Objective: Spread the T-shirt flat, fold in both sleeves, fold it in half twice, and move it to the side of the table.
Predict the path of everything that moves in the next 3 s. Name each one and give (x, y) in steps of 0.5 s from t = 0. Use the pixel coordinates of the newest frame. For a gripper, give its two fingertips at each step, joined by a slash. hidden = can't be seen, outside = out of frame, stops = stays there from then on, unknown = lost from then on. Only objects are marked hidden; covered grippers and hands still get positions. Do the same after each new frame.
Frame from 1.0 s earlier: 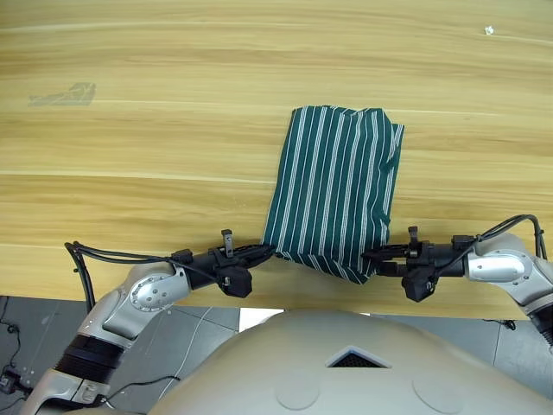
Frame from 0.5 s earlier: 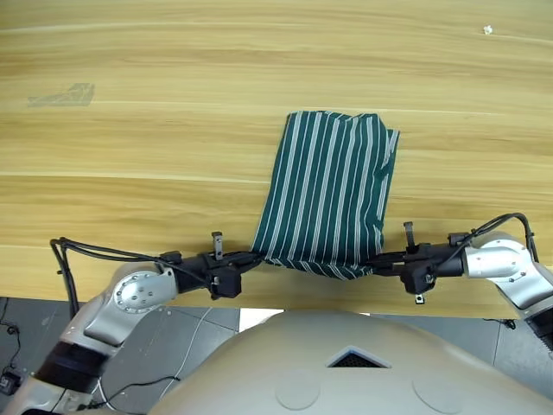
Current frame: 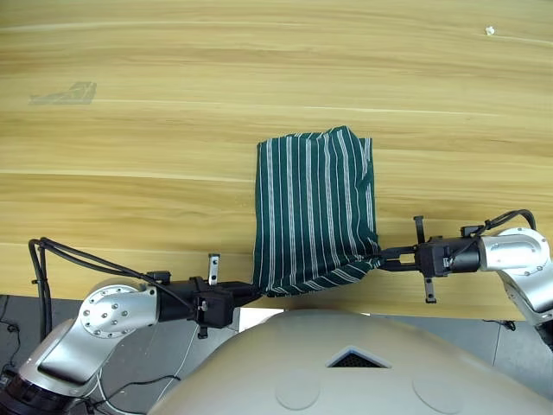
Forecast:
green striped T-shirt: (314, 214) (319, 185) (322, 156) (320, 150) (320, 150) (339, 140) (364, 127)
left gripper: (264, 289)/(263, 293) (265, 202)/(264, 207) (262, 128)/(261, 134) (240, 100)/(251, 121) (196, 56)/(235, 94) (187, 63)/(234, 96) (188, 84)/(238, 107)
right gripper: (371, 255)/(372, 265) (369, 180)/(369, 189) (364, 112)/(362, 119) (371, 98)/(363, 112) (369, 53)/(343, 93) (373, 52)/(344, 95) (380, 65)/(353, 105)

